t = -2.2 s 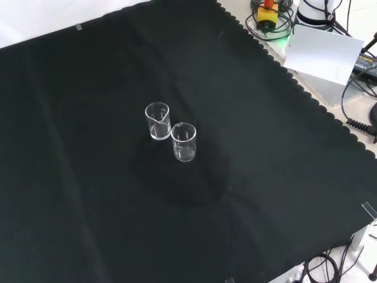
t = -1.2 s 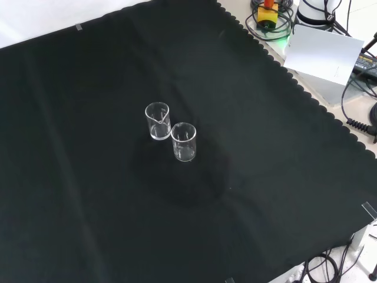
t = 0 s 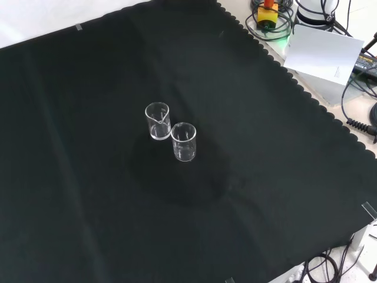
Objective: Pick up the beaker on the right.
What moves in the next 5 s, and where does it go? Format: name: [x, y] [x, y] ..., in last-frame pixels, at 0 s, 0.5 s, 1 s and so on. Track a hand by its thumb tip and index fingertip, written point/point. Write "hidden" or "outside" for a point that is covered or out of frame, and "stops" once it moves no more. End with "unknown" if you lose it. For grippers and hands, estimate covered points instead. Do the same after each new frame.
white five-fingered robot hand: outside [176, 31]/[136, 23] [174, 50]/[133, 43] [172, 67]/[130, 63] [171, 80]/[127, 80] [172, 88]/[128, 89] [173, 95]/[128, 98] [174, 100]/[130, 106] [176, 104]/[132, 112] [177, 108]/[133, 116] [178, 111]/[134, 120]

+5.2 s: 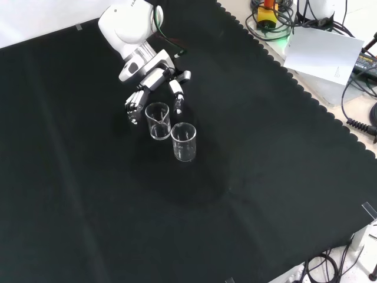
clear glass beaker: [158, 121] [158, 121] [158, 121] [158, 121] [158, 121] [158, 121] [158, 121] [158, 121] [157, 121] [154, 114] [150, 100]
white five-fingered robot hand: [178, 113]/[134, 121] [178, 113]/[133, 123] [177, 114]/[132, 124] [177, 114]/[132, 124] [176, 116]/[132, 124] [176, 118]/[131, 126] [176, 121]/[132, 128] [174, 123]/[139, 130] [173, 124]/[145, 130] [172, 117]/[142, 125] [170, 104]/[136, 110]

